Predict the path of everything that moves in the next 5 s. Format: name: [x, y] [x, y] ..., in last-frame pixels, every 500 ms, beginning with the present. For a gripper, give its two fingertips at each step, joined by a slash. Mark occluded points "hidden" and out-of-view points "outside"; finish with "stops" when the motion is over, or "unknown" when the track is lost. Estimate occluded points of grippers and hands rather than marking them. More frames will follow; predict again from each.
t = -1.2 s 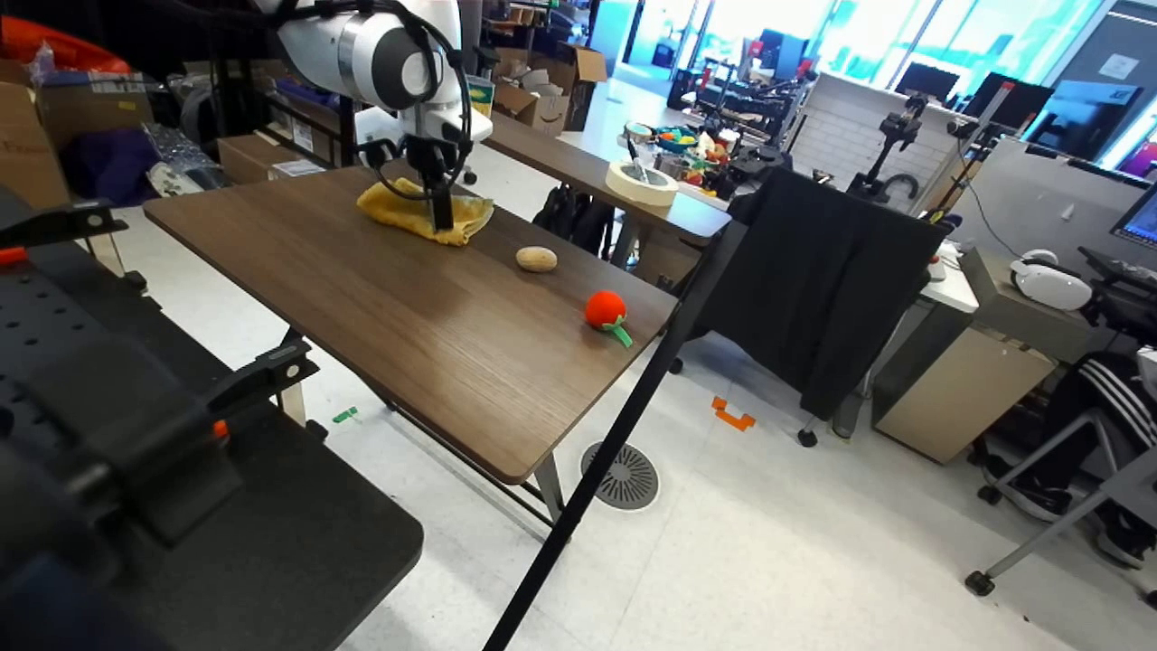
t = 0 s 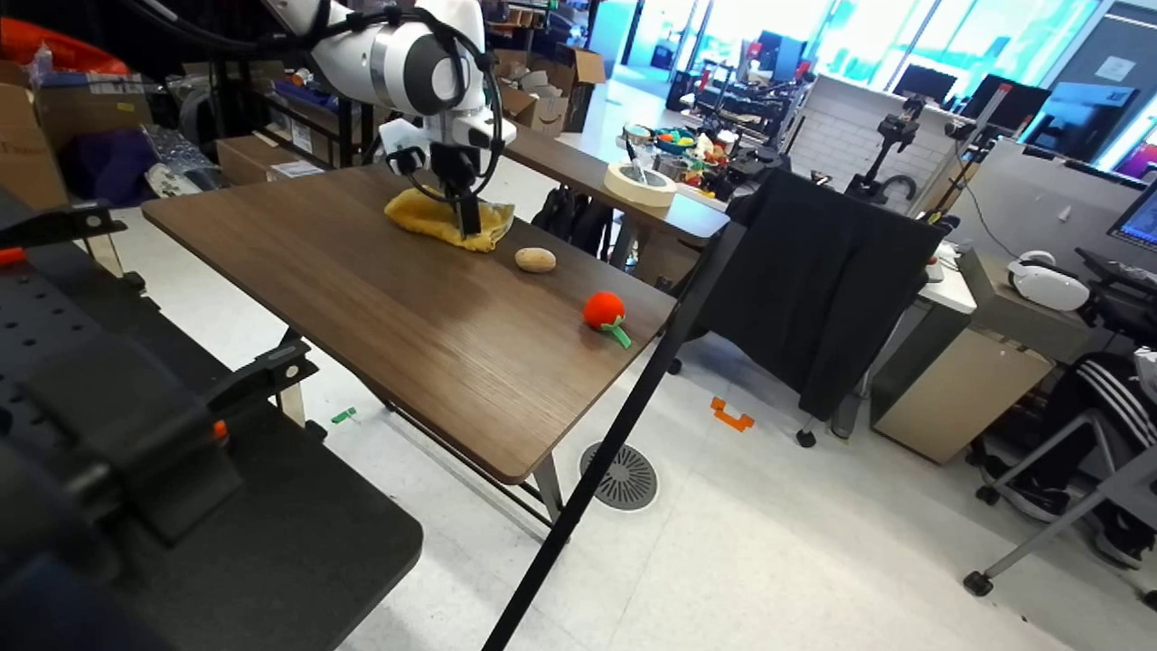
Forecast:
yellow towel: [448, 219] [369, 198] [327, 201] [381, 242] [402, 255] [349, 231] [356, 241] [398, 271] [441, 301] [395, 267] [274, 215]
gripper: [468, 250]/[456, 225] [398, 225]/[373, 204] [333, 223]/[298, 205] [411, 270]/[388, 252] [435, 285]/[414, 267] [368, 249]/[339, 236] [370, 257]/[346, 245] [434, 300]/[422, 287] [467, 333]/[467, 316] [414, 292]/[407, 274] [284, 241]/[264, 221]

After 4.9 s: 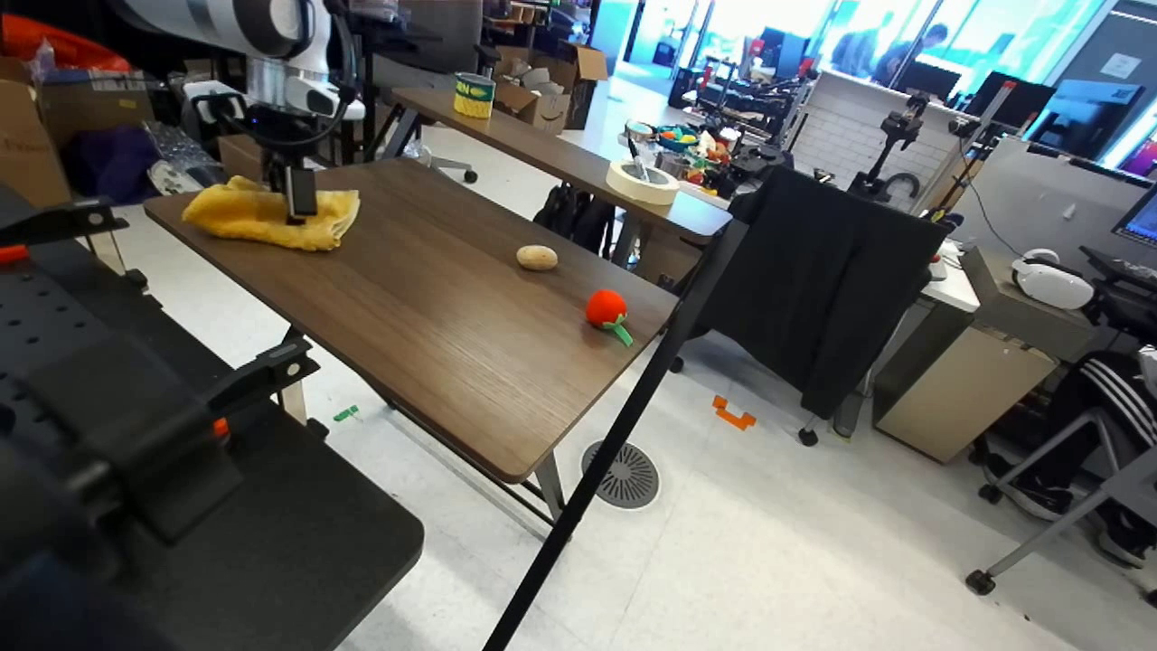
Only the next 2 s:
yellow towel: [271, 213] [293, 222] [401, 273] [349, 246] [293, 217]
gripper: [299, 245]/[283, 226] [314, 252]/[294, 232] [421, 310]/[416, 285] [403, 298]/[392, 274] [302, 236]/[280, 213]

